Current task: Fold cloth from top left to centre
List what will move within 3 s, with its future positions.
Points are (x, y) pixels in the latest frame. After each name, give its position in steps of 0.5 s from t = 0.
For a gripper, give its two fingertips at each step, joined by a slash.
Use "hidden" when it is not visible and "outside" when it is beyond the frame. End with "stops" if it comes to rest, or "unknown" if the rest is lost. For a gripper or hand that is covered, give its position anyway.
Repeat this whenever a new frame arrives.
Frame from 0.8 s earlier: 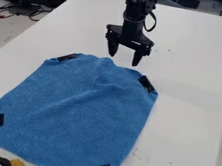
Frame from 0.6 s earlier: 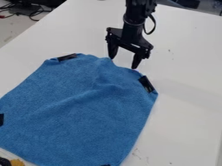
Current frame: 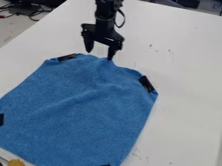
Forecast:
black robot gripper: (89, 53)/(109, 60) (70, 53)/(89, 59) (58, 53)/(76, 58) (64, 55)/(76, 58) (73, 58)/(76, 58) (70, 54)/(73, 55) (75, 67)/(78, 68)

